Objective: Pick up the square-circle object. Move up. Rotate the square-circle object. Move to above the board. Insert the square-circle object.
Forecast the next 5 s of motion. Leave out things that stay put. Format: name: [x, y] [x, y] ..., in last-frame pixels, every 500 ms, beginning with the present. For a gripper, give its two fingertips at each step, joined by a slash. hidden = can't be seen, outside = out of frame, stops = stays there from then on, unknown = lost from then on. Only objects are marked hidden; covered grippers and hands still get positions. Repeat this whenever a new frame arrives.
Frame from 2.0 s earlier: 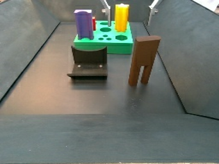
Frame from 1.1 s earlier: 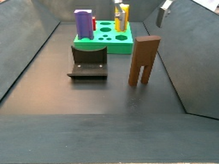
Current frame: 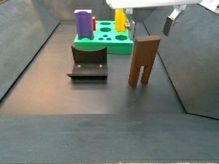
brown two-pronged square-circle object: [144, 58] [144, 58] [144, 58] [143, 57] [143, 56] [146, 54] [150, 40] [144, 22] [143, 15] [143, 7] [143, 6]
gripper: [133, 39]/[163, 35] [132, 47]/[161, 43] [131, 56]/[158, 51] [137, 57]/[149, 55] [138, 54]/[150, 52] [140, 55]/[152, 53] [143, 39]/[156, 37] [136, 13]/[149, 13] outside stops

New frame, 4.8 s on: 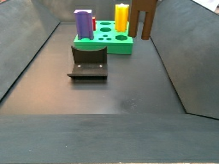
brown two-pronged square-circle object: [143, 5] [143, 6] [143, 6] [143, 6] [143, 6] [143, 6] [143, 6] [143, 6] [143, 10] [142, 19] [141, 32]
gripper: outside outside outside outside outside outside outside outside outside [151, 7]/[137, 7] [146, 29]/[134, 29]

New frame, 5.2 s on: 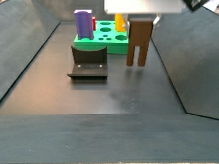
brown two-pronged square-circle object: [139, 40] [138, 46] stops
gripper: [145, 35]/[133, 35] [151, 36]/[124, 36] [156, 16]/[127, 16] [156, 14]/[129, 16] [153, 12]/[132, 18] [148, 11]/[136, 19] [144, 11]/[142, 20] [139, 10]/[147, 20] [134, 11]/[153, 20] [131, 11]/[156, 19] [129, 13]/[158, 18]

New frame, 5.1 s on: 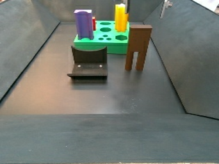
brown two-pronged square-circle object: [138, 46] [138, 46] [138, 46] [140, 44] [142, 33] [145, 14] [147, 1] [143, 0] [135, 0] hidden hidden
gripper: [128, 13]/[158, 17] [128, 15]/[158, 16] [127, 29]/[155, 29] [133, 41]/[145, 41] [135, 27]/[148, 26] [137, 5]/[153, 4] outside outside outside outside outside

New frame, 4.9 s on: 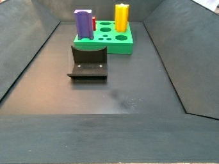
brown two-pronged square-circle object: hidden hidden [122, 1] [123, 4] [122, 6] stops

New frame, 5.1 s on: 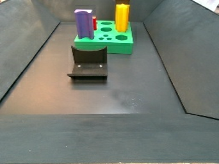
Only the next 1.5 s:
brown two-pronged square-circle object: [122, 8] [122, 10] [121, 12] [120, 13]

